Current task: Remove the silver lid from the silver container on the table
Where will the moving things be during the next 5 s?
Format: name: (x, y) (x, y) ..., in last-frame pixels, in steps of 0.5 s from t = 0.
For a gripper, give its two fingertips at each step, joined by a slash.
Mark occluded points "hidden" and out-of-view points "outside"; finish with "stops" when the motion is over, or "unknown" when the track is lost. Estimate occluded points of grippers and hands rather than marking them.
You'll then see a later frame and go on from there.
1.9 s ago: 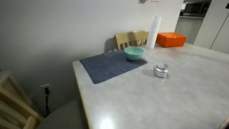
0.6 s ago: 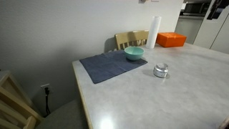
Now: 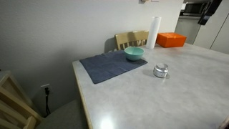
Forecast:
silver lid: (162, 66) (162, 66) (162, 66) (162, 66) (162, 66) (162, 66) (162, 66) (162, 66) (165, 66) (167, 66) (167, 66)
small silver container: (161, 71) (161, 71) (161, 71) (161, 71) (161, 71) (161, 71) (161, 71) (161, 71) (164, 71) stops
gripper: (200, 23)/(202, 24) (191, 36)/(192, 38) (191, 35)/(192, 38) (188, 43)/(191, 46) (179, 56)/(182, 60) (169, 64)/(172, 69) (162, 64)/(165, 71) (159, 64)/(161, 70) (158, 64)/(159, 69) (160, 63)/(160, 64) (162, 57)/(162, 63)

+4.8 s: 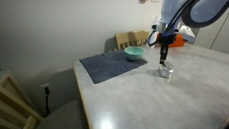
gripper: (161, 59)/(161, 63) (163, 55)/(163, 63) (164, 58)/(163, 65) (170, 59)/(168, 66) (171, 58)/(170, 65) (168, 62)/(170, 69) (167, 63)/(168, 69) (168, 63)/(169, 69) (167, 64)/(168, 71) (166, 65)/(167, 71) (166, 65)/(166, 70)

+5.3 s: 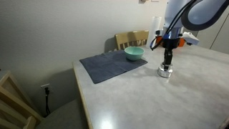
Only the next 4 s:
silver lid: (166, 66) (170, 59) (175, 52) (178, 54) (172, 62) (167, 62) (165, 62) stops
gripper: (165, 64)/(166, 69) (166, 56)/(166, 61) (174, 50)/(173, 54) (179, 53)/(177, 57) (174, 61)/(172, 65) (169, 61)/(167, 65) (167, 61)/(165, 65) stops

